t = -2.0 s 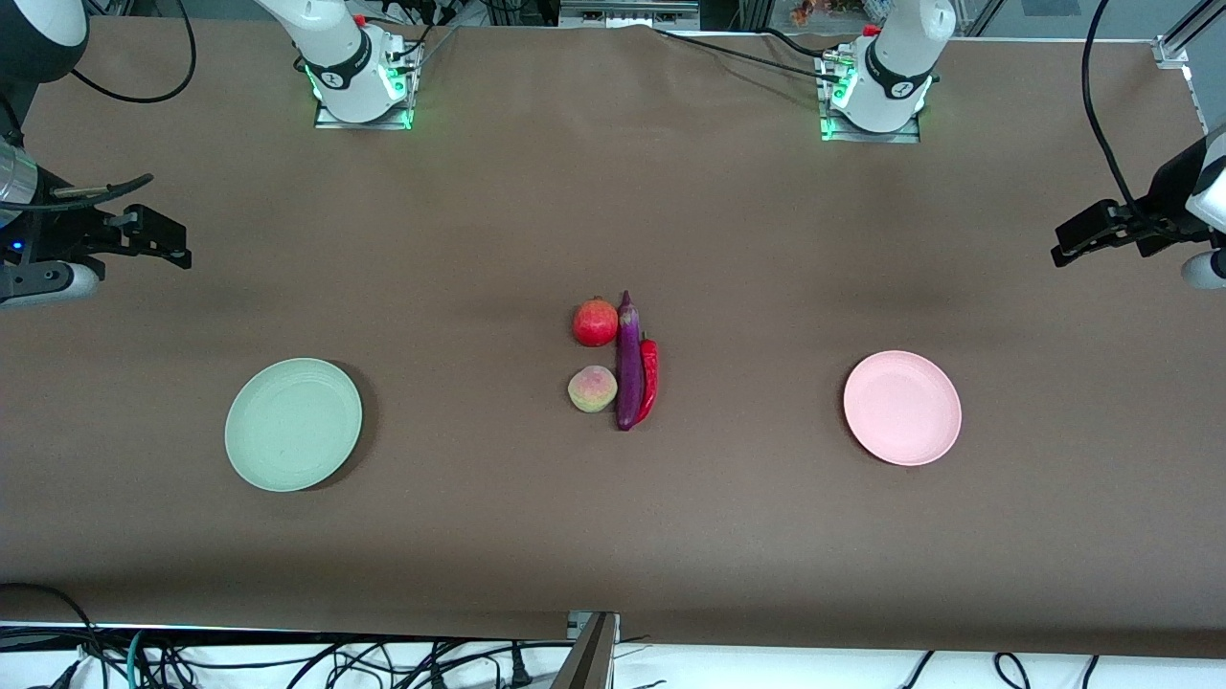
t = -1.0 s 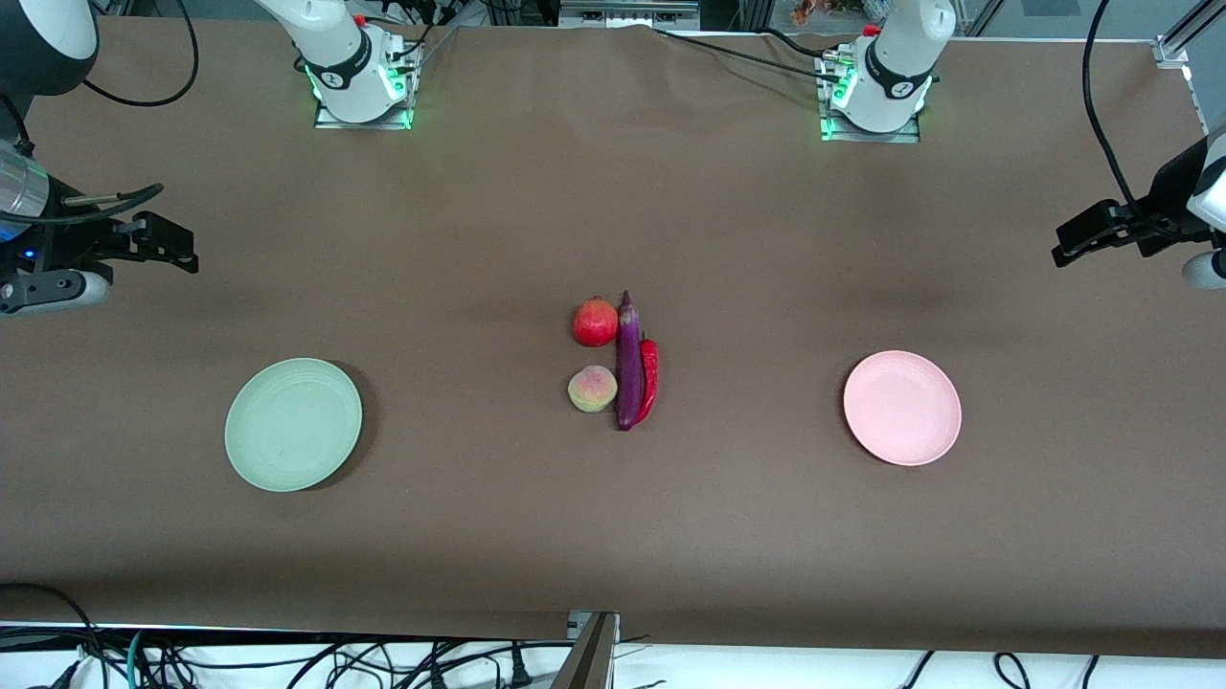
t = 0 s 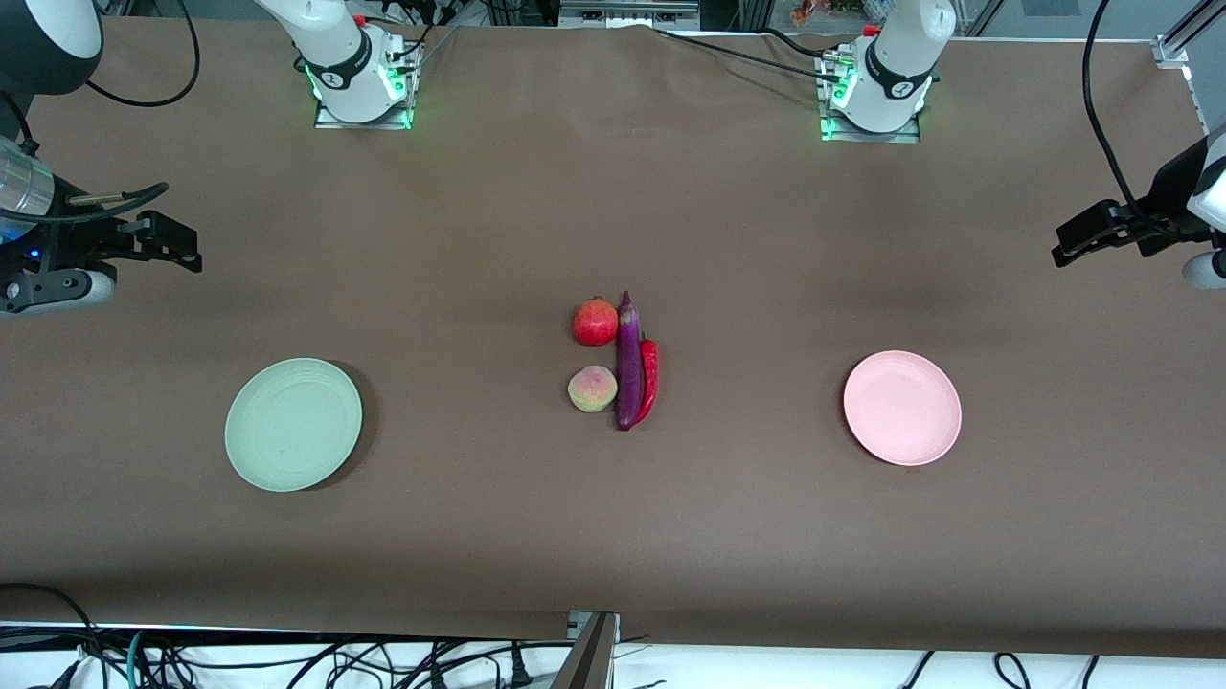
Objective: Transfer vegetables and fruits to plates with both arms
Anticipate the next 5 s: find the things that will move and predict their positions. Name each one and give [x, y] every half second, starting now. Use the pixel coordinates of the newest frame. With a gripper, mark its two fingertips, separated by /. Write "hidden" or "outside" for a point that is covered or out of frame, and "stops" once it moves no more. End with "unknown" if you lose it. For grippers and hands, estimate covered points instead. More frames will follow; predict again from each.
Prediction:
robot's left gripper: [1057, 259]/[1136, 249] [1057, 259]/[1136, 249] [1057, 259]/[1136, 249] [1057, 259]/[1136, 249] [1057, 259]/[1136, 249] [1057, 259]/[1136, 249] [1058, 259]/[1137, 249] [1060, 259]/[1138, 249] [1061, 257]/[1141, 251] [984, 259]/[1058, 257] [833, 308]/[895, 303]
robot's right gripper: [117, 276]/[195, 265] [117, 276]/[195, 266] [117, 276]/[195, 266] [117, 276]/[195, 266] [118, 276]/[196, 266] [149, 290]/[225, 278] [169, 303]/[241, 291] [262, 336]/[324, 330] [453, 353]/[509, 359] [550, 342]/[600, 352] [568, 330]/[617, 338]

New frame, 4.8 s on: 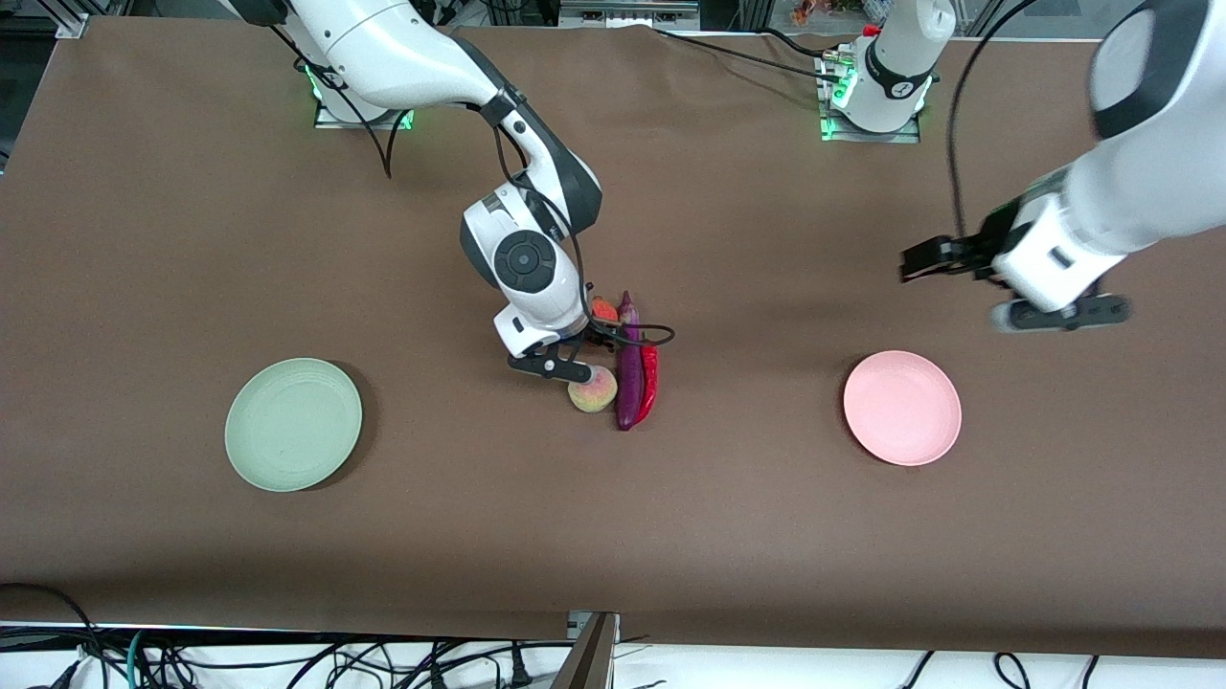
red pomegranate: [596, 322] [596, 326] [596, 331] [479, 357] [376, 381] [334, 397] [293, 413] [258, 428] stops
red chili pepper: [647, 381] [647, 381] [649, 381] [649, 381] [649, 381] [649, 381] [649, 381] [649, 381] [650, 383] [654, 386] [672, 396]
robot's left gripper: [902, 276]/[968, 272] [745, 348]/[803, 339] [678, 371]/[729, 361] [658, 372]/[706, 362] [647, 373]/[695, 364] [629, 370]/[676, 361] [647, 384]/[692, 373] [643, 380]/[687, 370] [641, 377]/[676, 369] [645, 376]/[668, 370] [664, 383]/[675, 381]
robot's right gripper: [560, 336]/[610, 346] [572, 326]/[620, 334] [577, 326]/[617, 332] [513, 337]/[557, 340] [322, 394]/[368, 389] [237, 417]/[282, 410] [233, 434]/[278, 428] [234, 437]/[278, 430] [230, 448]/[285, 439] [317, 443]/[369, 436] [422, 414]/[474, 418]

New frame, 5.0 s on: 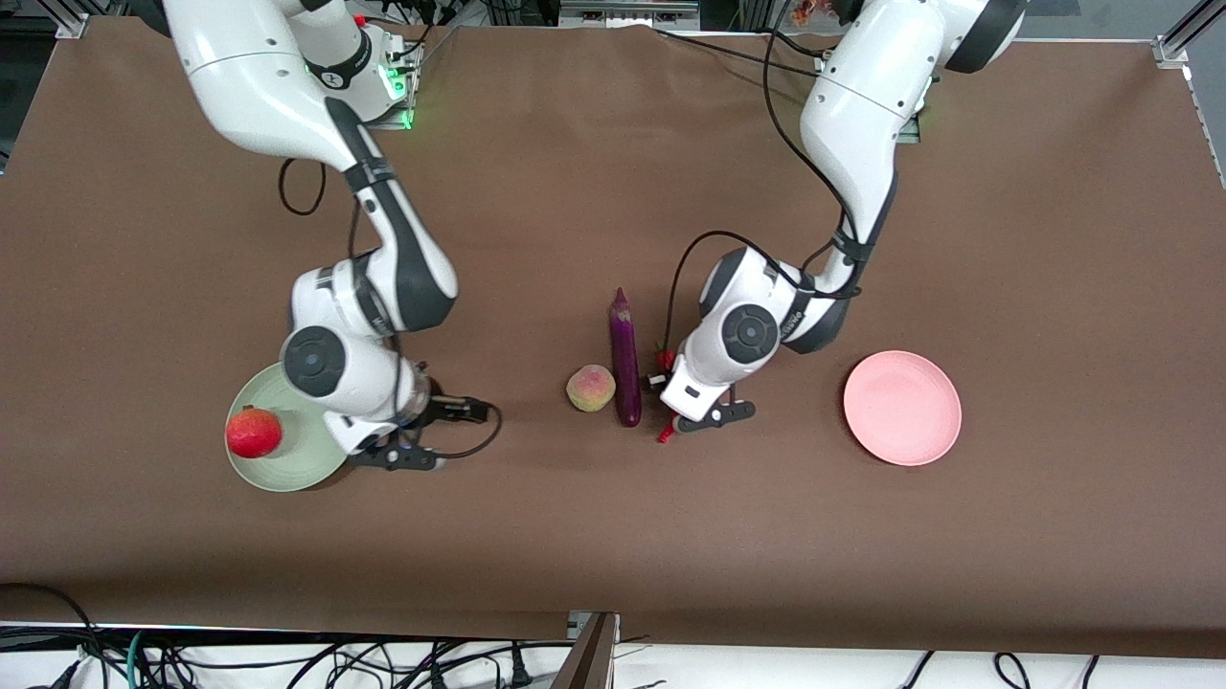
yellow-pink peach: [592, 389] [592, 389] [590, 389] [590, 390] [523, 395] [373, 412] [314, 423] stops
purple eggplant: [625, 360] [625, 360] [625, 360] [626, 360] [628, 360] [647, 358] [653, 358] [650, 358] [648, 358] [656, 356] [722, 377]
red chili pepper: [672, 396] [781, 413] [898, 407] [916, 406] stops
robot's left gripper: [665, 384]/[676, 382] [772, 406]/[783, 405] [908, 397]/[920, 399] [916, 396]/[927, 399] [909, 397]/[925, 402] [901, 397]/[945, 409] [812, 358]/[866, 359] [668, 353]/[718, 341] [631, 358]/[675, 342] [640, 364]/[665, 355] [672, 377]/[691, 370]
robot's right gripper: [425, 414]/[477, 418] [531, 393]/[581, 402] [566, 385]/[613, 394] [567, 388]/[611, 397] [517, 395]/[560, 403] [312, 429]/[359, 423] [286, 431]/[332, 423] [290, 435]/[337, 428] [254, 420]/[312, 412] [174, 330]/[242, 318] [89, 271]/[165, 263]

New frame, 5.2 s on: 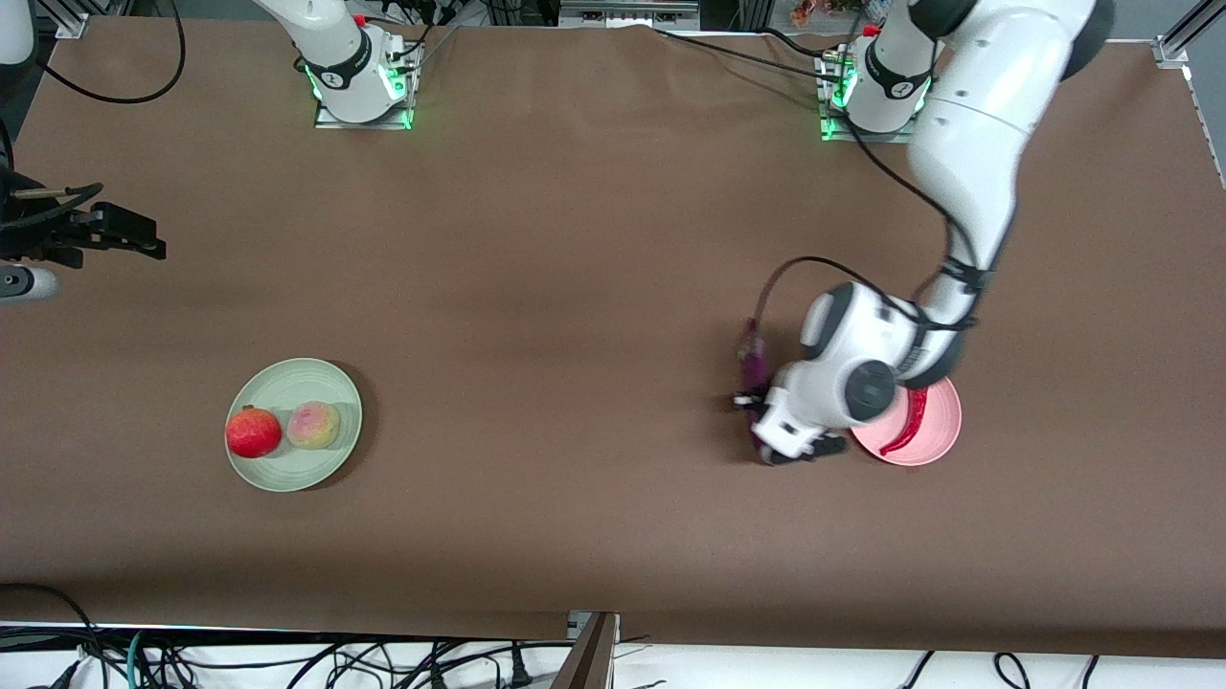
purple eggplant: [757, 389] [861, 389] [894, 379] stops
robot's left gripper: [737, 395]/[756, 392] [851, 389]/[871, 389] [880, 381]/[900, 382] [874, 381]/[901, 382] [869, 382]/[912, 383] [882, 392]/[931, 393] [924, 361]/[983, 366] [1019, 253]/[1093, 255] [1032, 246]/[1107, 245] [1015, 241]/[1092, 243] [1021, 221]/[1098, 220]
robot's right gripper: [85, 260]/[160, 252] [98, 240]/[174, 230] [112, 240]/[188, 228] [110, 242]/[187, 230] stops

